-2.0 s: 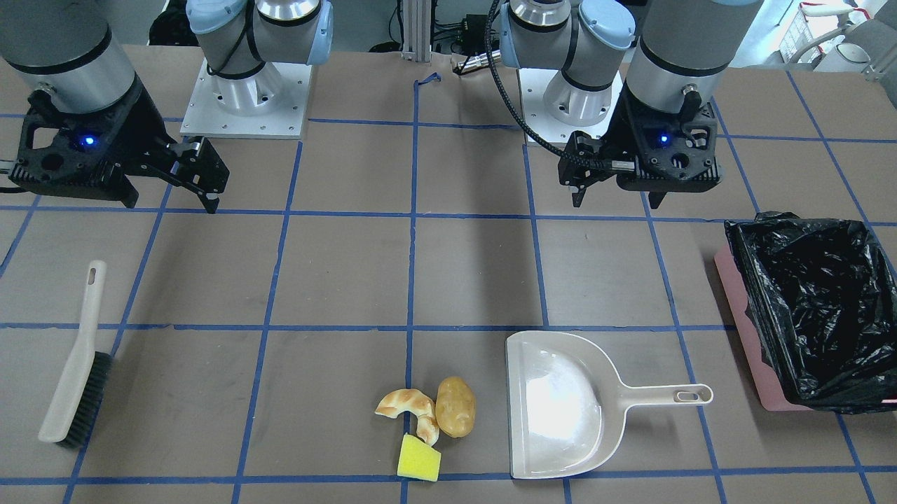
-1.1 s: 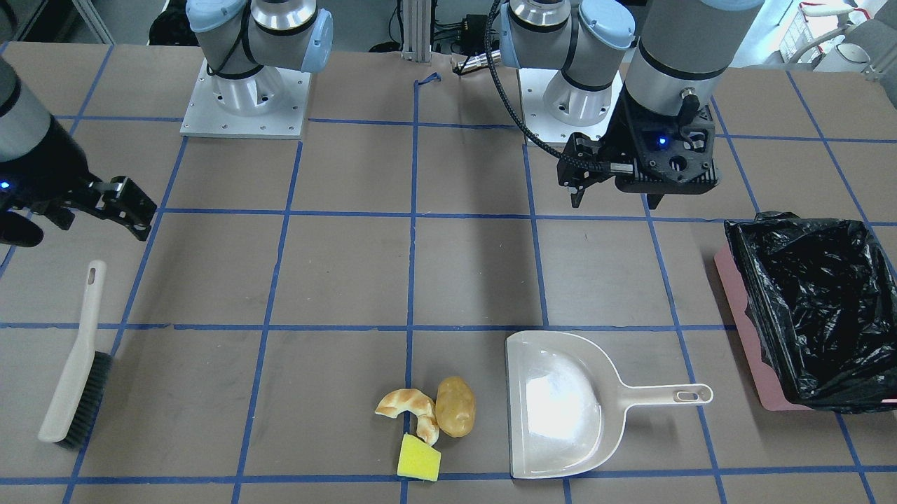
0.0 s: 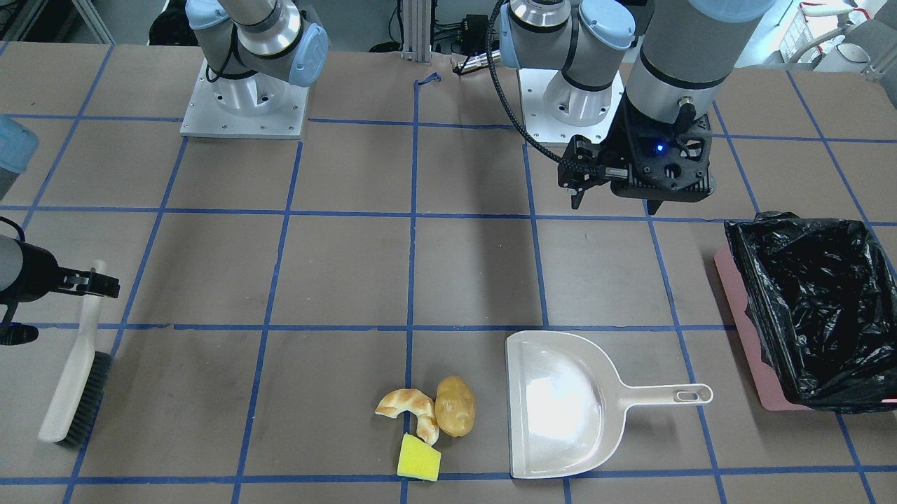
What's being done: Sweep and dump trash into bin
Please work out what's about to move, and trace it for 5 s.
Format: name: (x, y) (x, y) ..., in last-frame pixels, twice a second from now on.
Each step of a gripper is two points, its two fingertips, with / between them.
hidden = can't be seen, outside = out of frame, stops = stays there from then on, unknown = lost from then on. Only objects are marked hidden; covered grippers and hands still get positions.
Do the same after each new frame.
white hand brush: (80, 370) (80, 370) (75, 370) (70, 367) (71, 358) (135, 358) (200, 357) (277, 367) (329, 371) (351, 369) (369, 367)
robot's left gripper: (646, 211)/(576, 206) (670, 236)/(603, 217) (688, 313)/(630, 274) (693, 386)/(653, 334) (703, 418)/(677, 362) (688, 415)/(671, 363) (678, 415)/(664, 365) (674, 415)/(662, 369) (665, 413)/(656, 379) (660, 409)/(655, 385) (659, 408)/(654, 388)
robot's right gripper: (117, 293)/(65, 287) (128, 281)/(83, 279) (120, 275)/(94, 275) (106, 273)/(89, 272) (106, 259)/(89, 259) (153, 259)/(134, 259) (213, 257)/(195, 257) (289, 273)/(272, 273) (343, 274)/(326, 273) (367, 272)/(352, 271) (375, 278)/(360, 277)

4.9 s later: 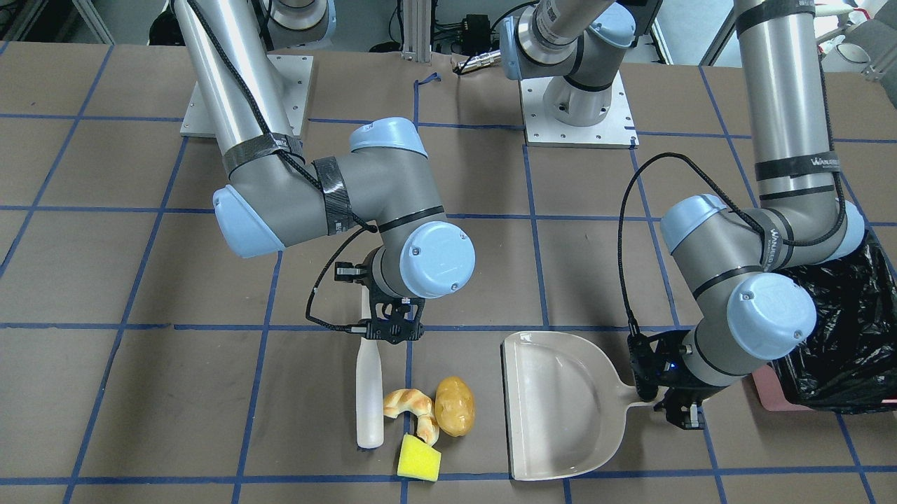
white hand brush: (369, 367) (370, 368) (372, 370) (385, 369) (411, 364) (436, 360) (466, 353) (496, 347) (518, 349) (501, 359) (461, 372)
croissant: (413, 410) (414, 410) (415, 410) (426, 412) (449, 417) (472, 422) (494, 424) (512, 425) (521, 432) stops
golden-brown potato: (454, 406) (454, 406) (454, 406) (461, 400) (474, 388) (488, 376) (507, 364) (530, 356) (544, 361) stops
yellow sponge piece: (418, 458) (418, 458) (418, 458) (424, 458) (437, 458) (451, 459) (464, 453) (475, 442) stops
robot's right gripper: (373, 277)/(358, 276) (378, 281)/(363, 280) (380, 283)/(365, 282) (385, 283)/(370, 281) (407, 279)/(392, 278) (441, 277)/(426, 276) (470, 272)/(456, 270) (507, 263)/(492, 262) (528, 263)/(513, 261) (544, 266)/(529, 264) (482, 281)/(467, 279)

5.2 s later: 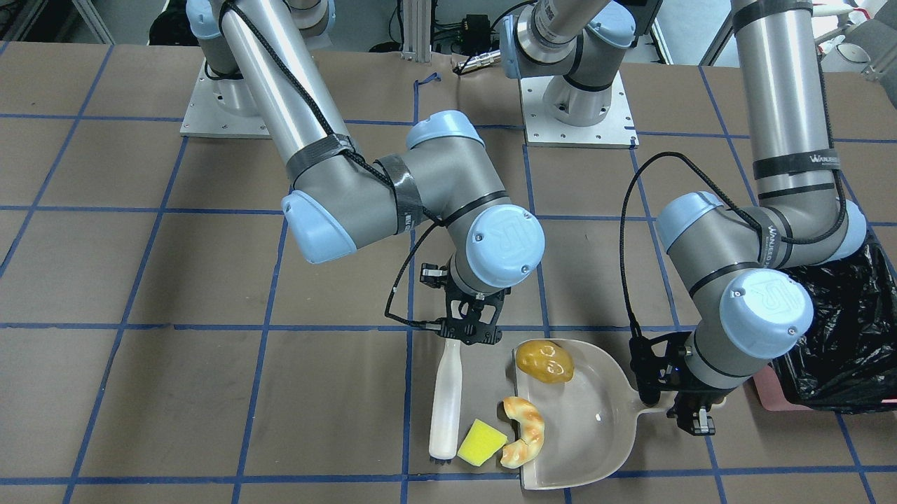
white hand brush: (448, 377) (441, 386) (434, 396) (439, 395) (457, 384) (475, 373) (498, 367) (522, 362) (546, 357) (535, 360) (445, 363)
croissant: (526, 431) (526, 431) (526, 431) (526, 431) (527, 432) (528, 433) (551, 432) (575, 432) (598, 431) stops
golden-brown potato: (544, 361) (544, 361) (544, 361) (544, 361) (544, 361) (544, 361) (557, 365) (571, 369) (585, 373) (577, 373) (576, 368)
yellow sponge piece: (481, 442) (481, 442) (481, 442) (484, 441) (492, 438) (499, 435) (523, 431) (548, 426) (572, 422) (567, 434) (567, 433)
robot's right gripper: (465, 288)/(450, 285) (453, 297)/(439, 294) (450, 311)/(435, 308) (454, 310)/(439, 307) (472, 298)/(457, 296) (491, 287)/(476, 285) (513, 274)/(498, 272) (537, 275)/(522, 273) (561, 273)/(546, 271) (549, 275)/(533, 274) (479, 273)/(463, 270)

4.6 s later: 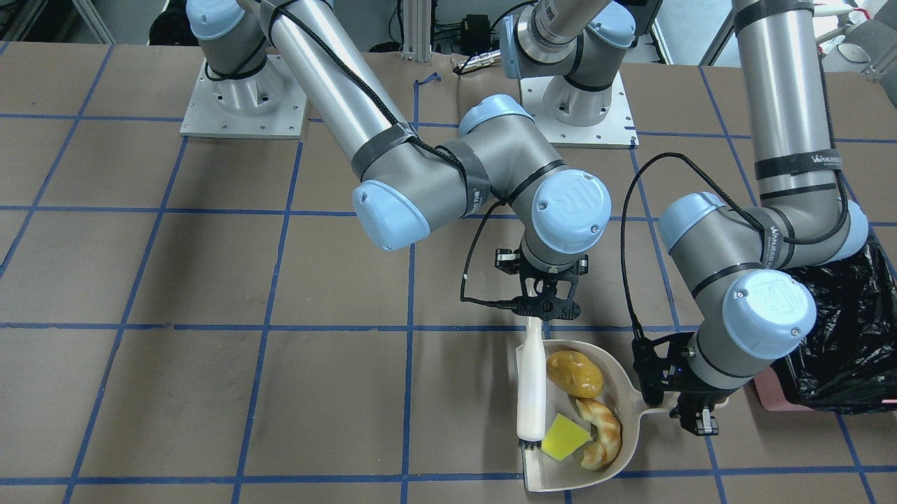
white hand brush: (533, 361) (423, 364) (321, 363) (236, 356) (169, 354) (133, 362) (97, 369) (83, 372) stops
white dustpan: (589, 410) (590, 405) (608, 394) (660, 370) (717, 338) (782, 290) (848, 242) (882, 235) (892, 254) (893, 266) hidden
croissant: (601, 433) (605, 428) (625, 416) (678, 391) (737, 356) (803, 305) (868, 254) hidden hidden hidden hidden
golden-brown potato: (575, 372) (576, 367) (594, 354) (644, 328) (701, 296) (770, 251) (839, 207) (877, 201) (887, 221) (869, 239) (833, 255)
yellow sponge piece: (565, 437) (568, 432) (589, 420) (644, 395) (705, 362) (776, 315) (848, 267) (884, 260) (890, 279) (872, 293) (842, 297)
robot's left gripper: (675, 414)/(670, 393) (678, 413)/(673, 392) (695, 397)/(689, 376) (746, 373)/(738, 352) (825, 330)/(814, 309) outside outside outside outside outside outside
robot's right gripper: (538, 274)/(523, 273) (460, 273)/(444, 270) (361, 260)/(345, 256) (273, 251)/(256, 249) (189, 249)/(172, 247) (141, 257)/(123, 256) (123, 272)/(105, 271) (115, 274)/(98, 273) (116, 275)/(98, 275) (117, 280)/(72, 277) (103, 279)/(38, 271)

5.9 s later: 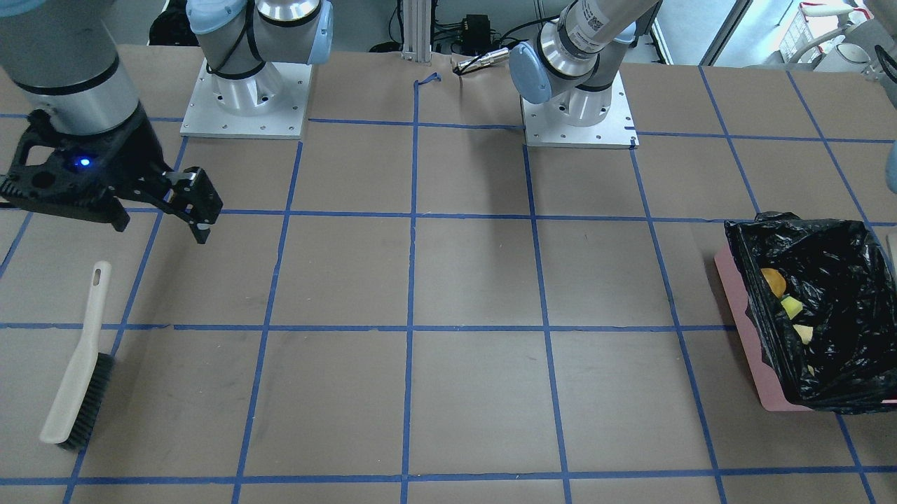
white dustpan: hidden (859, 323) (766, 352) (661, 383) (593, 403) (587, 401) stops
robot's left gripper: outside outside (879, 335)/(867, 313) (746, 368)/(736, 346) (678, 406)/(671, 385) (668, 409)/(664, 388) (669, 407)/(665, 386) (666, 409)/(661, 383) (675, 411)/(667, 379) (670, 388)/(656, 355) (637, 346)/(616, 316)
robot's right gripper: (204, 238)/(131, 226) (253, 200)/(179, 193) (260, 191)/(186, 184) stops

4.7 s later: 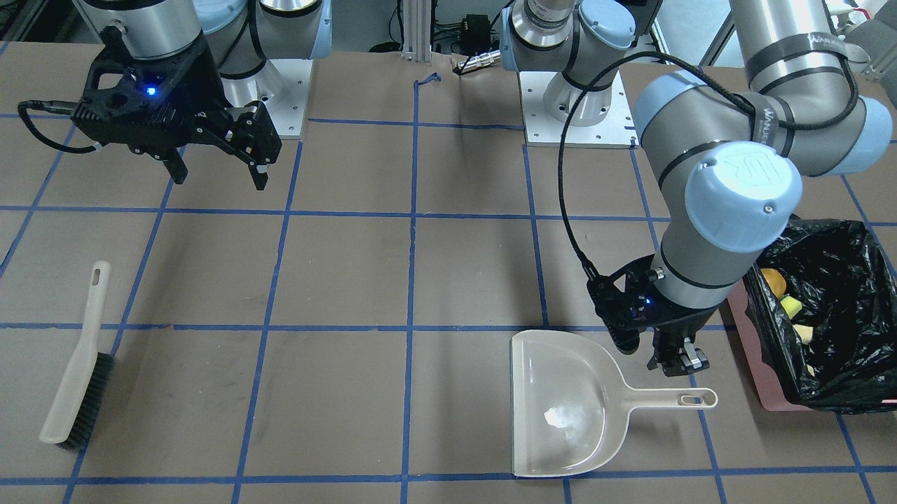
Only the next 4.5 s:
robot's left gripper: (654, 366)/(636, 335) (627, 335)/(602, 304) (626, 320)/(583, 292) (623, 306)/(560, 282) (627, 268)/(557, 251) (639, 247)/(569, 240) (642, 229)/(572, 226) (639, 226)/(569, 222) (637, 232)/(568, 228) (636, 237)/(568, 234)

